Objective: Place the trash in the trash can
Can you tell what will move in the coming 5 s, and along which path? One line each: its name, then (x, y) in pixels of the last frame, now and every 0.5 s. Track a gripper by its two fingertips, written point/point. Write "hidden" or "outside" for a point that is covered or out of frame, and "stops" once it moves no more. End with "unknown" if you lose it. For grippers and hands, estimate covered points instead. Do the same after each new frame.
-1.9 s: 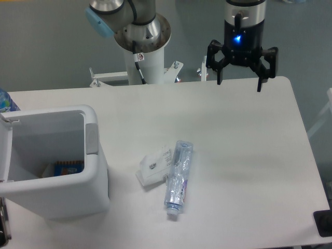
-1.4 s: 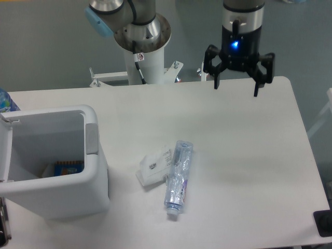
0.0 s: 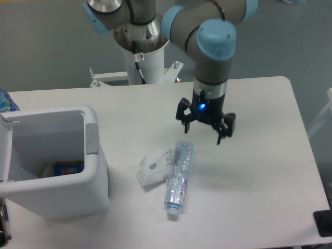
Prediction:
white crumpled wrapper: (155, 168) (155, 168) (155, 168) (155, 168) (154, 169) (147, 171) (139, 175) (134, 171) (109, 155) (62, 136) (46, 142)
gripper: (218, 142)/(188, 132) (193, 158)/(169, 143) (165, 163)/(144, 145) (159, 171)/(137, 154) (147, 165)/(147, 164) (146, 164)/(146, 164) (140, 167)/(140, 167) (152, 156)/(152, 156) (126, 134)/(126, 134) (73, 117)/(73, 117) (61, 129)/(46, 118)

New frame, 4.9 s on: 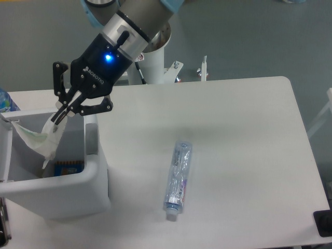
white crumpled wrapper: (43, 139) (71, 168) (74, 172) stops
gripper: (57, 126)/(50, 120) (75, 134)/(39, 106) (140, 159)/(96, 148) (206, 168)/(165, 167) (215, 190)/(181, 191) (201, 204)/(170, 202) (188, 210)/(159, 208) (184, 215)/(155, 212) (183, 216)/(157, 213) (180, 216)/(160, 214) (178, 216)/(162, 214)

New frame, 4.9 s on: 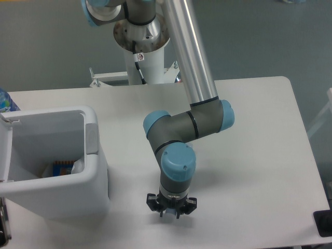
clear plastic bottle: (178, 177) (178, 177) (178, 177) (178, 176) (175, 175) (172, 172) (152, 161) (109, 146) (60, 141) (49, 149) (39, 155)
gripper: (178, 216)/(162, 214) (176, 216)/(164, 215) (175, 216)/(164, 215) (176, 216)/(165, 215) (173, 220)/(161, 219) (181, 208)/(165, 206) (162, 188)/(143, 184) (107, 171)/(87, 165) (56, 165)/(35, 158) (30, 176)/(11, 169) (27, 185)/(9, 178)

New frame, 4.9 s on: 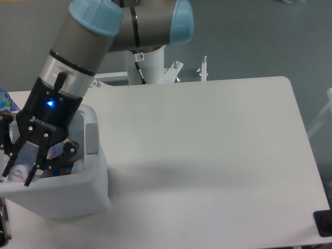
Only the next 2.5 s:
clear plastic bottle: (38, 155) (40, 158) (39, 161) (44, 159) stops
gripper: (26, 184)/(8, 177) (20, 190)/(1, 181) (23, 186)/outside (34, 184)/outside (107, 185)/(58, 170) (229, 160)/(179, 159)

